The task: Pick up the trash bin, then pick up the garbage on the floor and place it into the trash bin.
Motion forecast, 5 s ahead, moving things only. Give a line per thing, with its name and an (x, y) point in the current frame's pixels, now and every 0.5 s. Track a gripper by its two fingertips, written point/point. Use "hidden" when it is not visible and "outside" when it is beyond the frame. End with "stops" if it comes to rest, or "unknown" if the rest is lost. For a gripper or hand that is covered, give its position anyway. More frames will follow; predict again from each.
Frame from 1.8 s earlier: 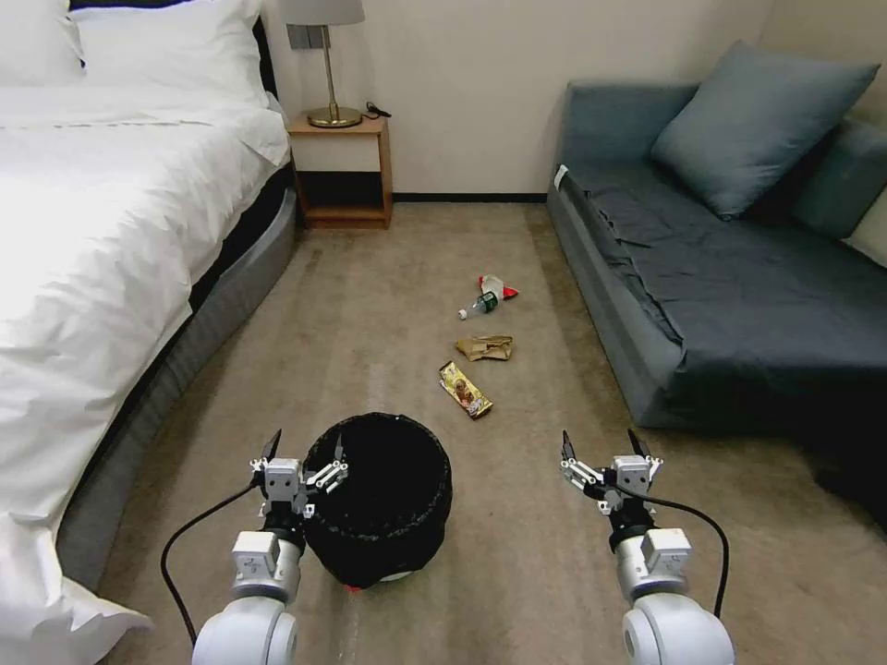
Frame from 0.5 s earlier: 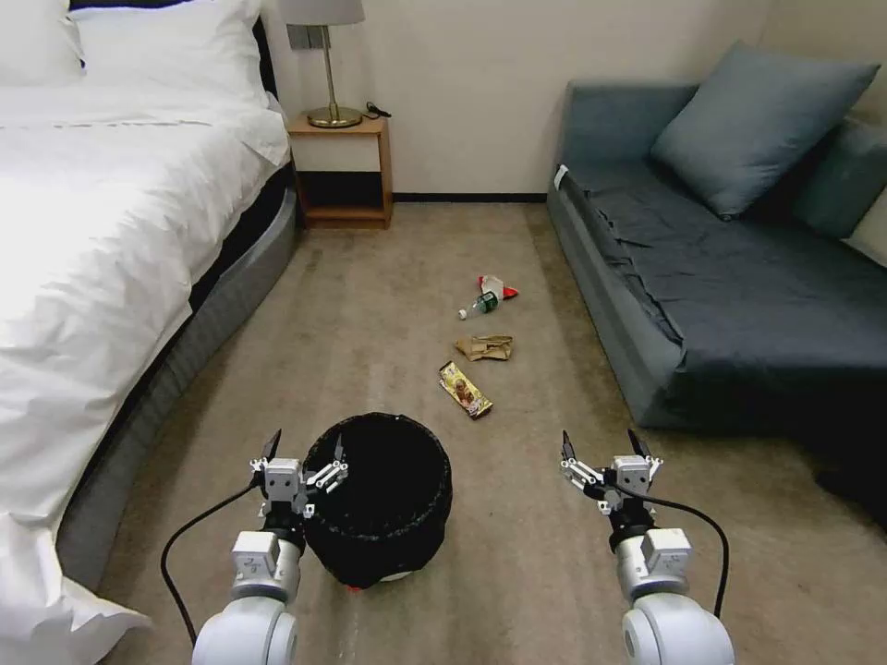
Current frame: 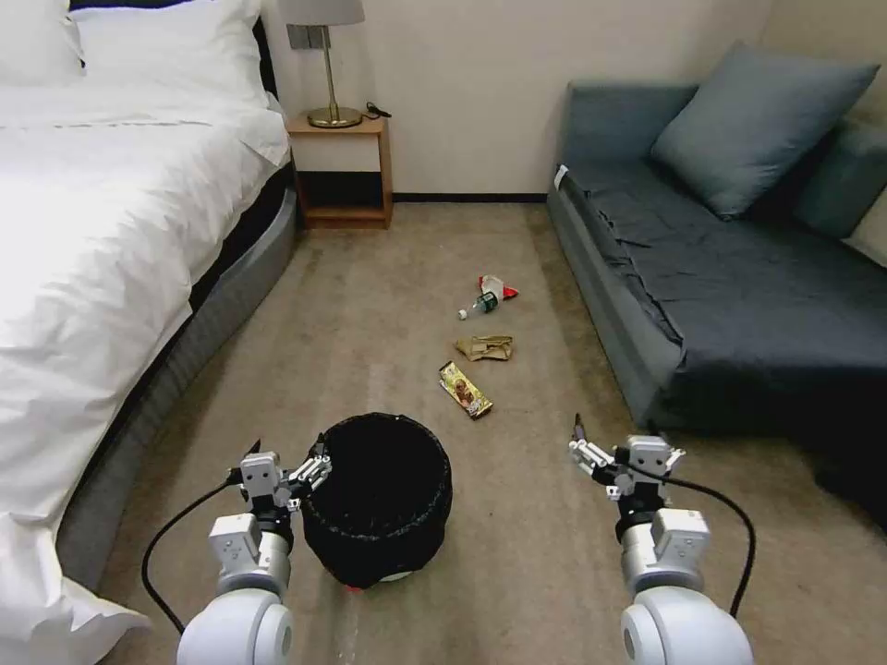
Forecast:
black-lined trash bin: (377, 499) (377, 499) (377, 499) (377, 500) (377, 501) (367, 497) (342, 486) (316, 474) (304, 469) (299, 468) (294, 467)
yellow snack wrapper: (466, 389) (466, 389) (466, 389) (466, 389) (466, 389) (465, 390) (464, 391) (463, 392) (464, 408) (466, 435) (468, 465)
crumpled brown paper bag: (485, 348) (485, 348) (485, 348) (485, 348) (485, 348) (485, 348) (484, 348) (483, 349) (484, 362) (487, 384) (490, 408)
red and white wrapper: (496, 288) (496, 288) (496, 288) (496, 288) (496, 288) (496, 288) (495, 289) (494, 289) (495, 299) (498, 314) (501, 330)
clear plastic bottle with green label: (480, 306) (480, 306) (480, 306) (480, 306) (480, 306) (479, 306) (478, 306) (477, 306) (478, 317) (480, 334) (483, 353)
left gripper: (259, 439)/(322, 434) (263, 443)/(323, 442) (279, 466)/(332, 469) (290, 477)/(327, 480) (299, 486)/(317, 487) (295, 486)/(302, 487) (269, 474)/(276, 475) (243, 462)/(250, 463) (230, 457)/(237, 458) (224, 456)/(231, 458) (220, 456)/(227, 457)
right gripper: (578, 413)/(649, 414) (579, 410)/(650, 412) (576, 408)/(647, 410) (576, 405)/(647, 410) (577, 403)/(649, 409) (575, 399)/(647, 406) (568, 393)/(639, 399) (561, 386)/(631, 392) (555, 386)/(624, 390) (548, 389)/(617, 392) (543, 392)/(611, 393)

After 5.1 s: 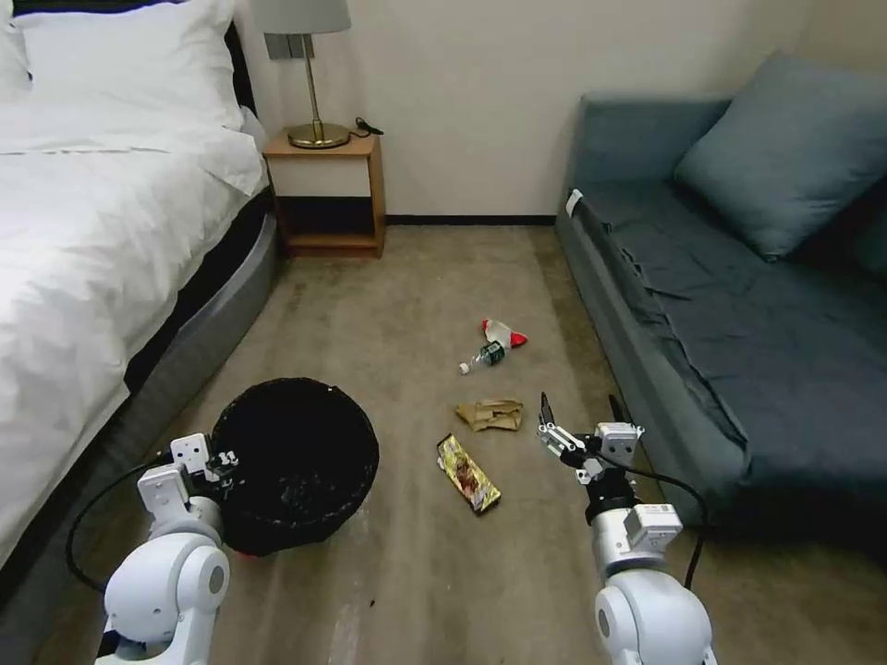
black-lined trash bin: (294, 467) (294, 468) (292, 468) (288, 477) (279, 484) (271, 487) (271, 483) (272, 483) (274, 482) (281, 485) (295, 485)
yellow snack wrapper: (468, 474) (470, 514) (471, 550) (471, 550) (471, 550) (471, 550) (471, 550) (473, 550) (474, 527) (435, 441) (317, 447)
crumpled brown paper bag: (491, 414) (492, 446) (496, 472) stops
red and white wrapper: (502, 334) (504, 355) (507, 371) stops
clear plastic bottle with green label: (484, 357) (485, 381) (488, 402) stops
left gripper: (219, 456)/(226, 457) (220, 456)/(227, 457) (218, 457)/(224, 459) (215, 466)/(222, 467) (207, 474)/(214, 475) (199, 477)/(206, 479) (198, 474)/(205, 475) (200, 473)/(207, 474) (202, 472)/(209, 473) (209, 474)/(216, 475) (223, 475)/(230, 476)
right gripper: (543, 392)/(610, 393) (542, 393)/(607, 395) (524, 402)/(585, 399) (479, 490)/(527, 476) (463, 548)/(498, 528) (452, 565)/(487, 547) (459, 568)/(489, 551) (474, 566)/(490, 555) (484, 542)/(491, 534) (444, 463)/(452, 453) (328, 472)/(336, 462)

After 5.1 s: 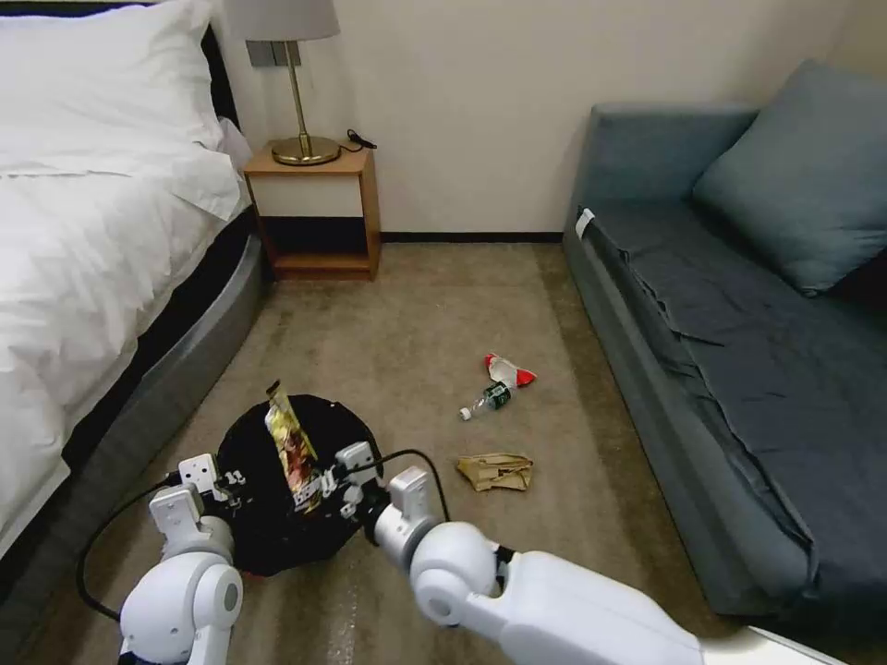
yellow snack wrapper: (294, 449) (290, 481) (290, 481) (285, 478) (281, 476) (281, 475) (281, 476) (279, 480) stops
crumpled brown paper bag: (496, 472) (496, 472) (496, 472) (496, 472) (498, 485) (501, 519) (504, 549) stops
red and white wrapper: (507, 371) (507, 371) (507, 371) (507, 371) (509, 380) (512, 402) (516, 420) stops
clear plastic bottle with green label: (488, 402) (488, 402) (488, 402) (488, 402) (489, 411) (491, 436) (495, 456) stops
left gripper: (226, 475)/(233, 477) (224, 472)/(231, 474) (220, 470)/(227, 471) (215, 469)/(222, 470) (211, 468)/(218, 469) (210, 467)/(217, 468) (209, 468)/(216, 469) (207, 473)/(214, 475) stops
right gripper: (305, 474)/(313, 464) (284, 482)/(326, 447) (459, 346)/(518, 330) (541, 369)/(617, 369) (549, 381)/(626, 385) (540, 381)/(617, 383) (522, 397)/(588, 384) (501, 469)/(532, 414) (507, 526)/(522, 473) (509, 551)/(519, 510) (511, 550)/(517, 527)

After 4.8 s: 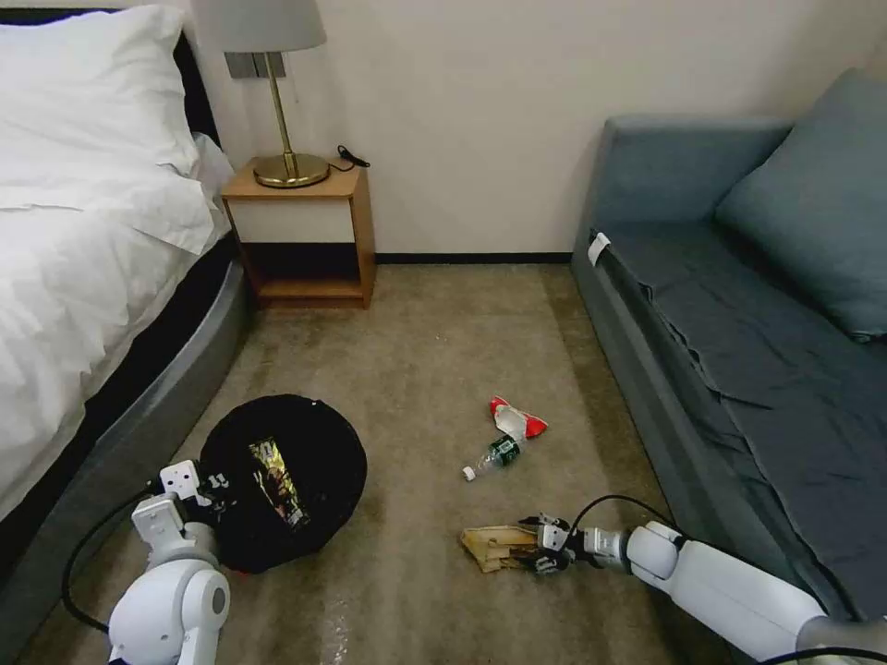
black-lined trash bin: (283, 484) (283, 485) (284, 484) (295, 481) (299, 479) (301, 476) (302, 474) (296, 474) (288, 472) stops
yellow snack wrapper: (280, 484) (280, 485) (281, 484) (291, 481) hidden hidden hidden (299, 482) (292, 481) stops
crumpled brown paper bag: (504, 549) (504, 544) (485, 474) (313, 413) (286, 426) (296, 459) (300, 487) (284, 495) (277, 493) stops
red and white wrapper: (516, 420) (516, 420) (516, 420) (516, 420) (516, 420) (516, 420) (516, 420) hidden (516, 420) (516, 420) (519, 438)
clear plastic bottle with green label: (495, 456) (495, 456) (495, 456) (495, 456) (495, 456) (495, 456) (495, 456) (495, 456) (495, 456) (495, 456) (497, 478)
left gripper: (209, 479)/(216, 481) (211, 479)/(218, 481) (212, 478)/(219, 479) (224, 475)/(231, 476) (227, 472)/(234, 474) (229, 470)/(236, 471) (229, 468)/(236, 470) (222, 468)/(229, 470) (213, 467)/(220, 468) stops
right gripper: (510, 551)/(518, 521) (511, 547)/(516, 536) (488, 484)/(492, 479) (323, 432)/(328, 425) (290, 436)/(305, 418) (290, 455)/(318, 423) (304, 442)/(345, 400) (402, 326)/(459, 296) (581, 335)/(660, 332) (569, 372)/(650, 375) (557, 381)/(638, 384)

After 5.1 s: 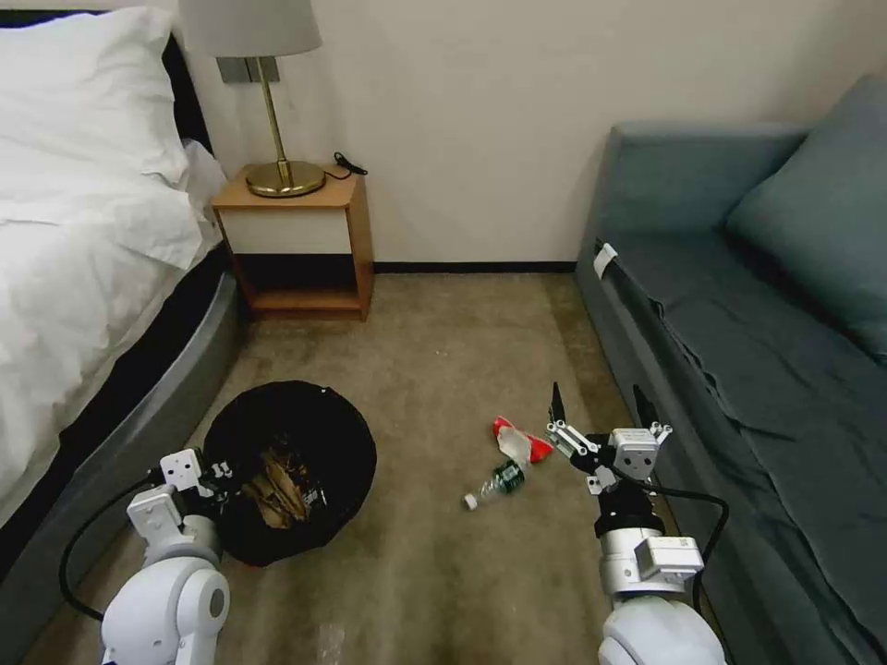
red and white wrapper: (520, 442) (528, 479) (528, 479) (528, 479) (528, 479) (528, 479) (528, 479) (504, 465) (388, 414) (305, 416) (306, 477)
clear plastic bottle with green label: (498, 484) (506, 529) (506, 529) (506, 529) (506, 529) (508, 528) (504, 523) (504, 522) (504, 522) (504, 522) hidden
right gripper: (554, 381)/(635, 384) (552, 380)/(629, 380) (505, 428)/(556, 405) (492, 461)/(529, 431) (515, 486)/(540, 456) (526, 488)/(543, 466) (528, 483)/(538, 472) (508, 470)/(513, 464) (398, 423)/(404, 417) (315, 424)/(324, 416) (298, 457)/(322, 433)

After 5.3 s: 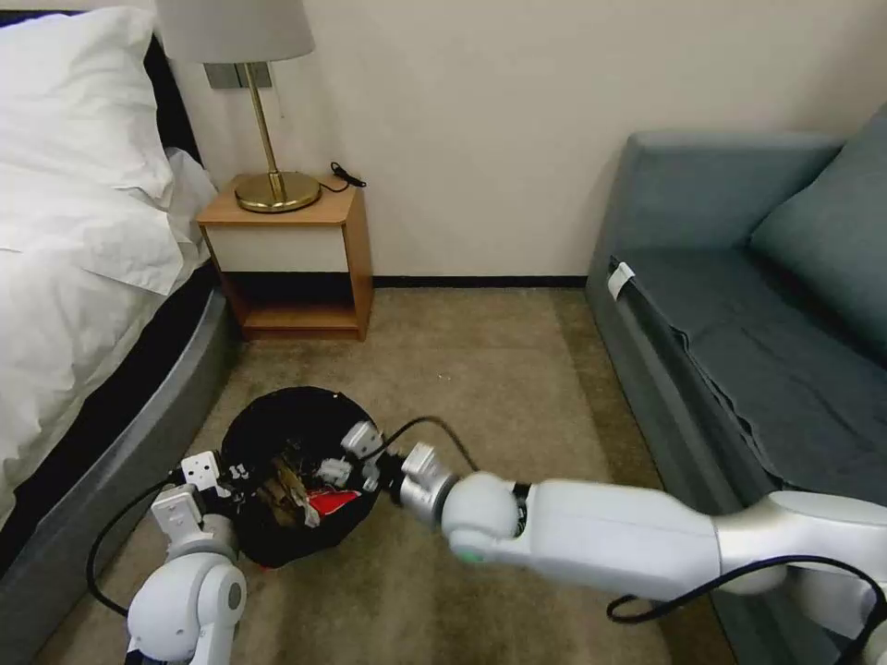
clear plastic bottle with green label: hidden hidden (504, 522) (503, 524) (502, 526) (489, 514) (424, 446) (359, 378) (298, 427) (289, 462) (322, 472)
right gripper: (298, 461)/(333, 423) (385, 490)/(398, 444) (471, 519)/(463, 465) (487, 528)/(482, 482) (503, 536)/(501, 498) (503, 530)/(504, 499) (443, 466)/(448, 437) (382, 402)/(391, 375) (324, 444)/(329, 417) (309, 481)/(315, 443) (320, 497)/(331, 420)

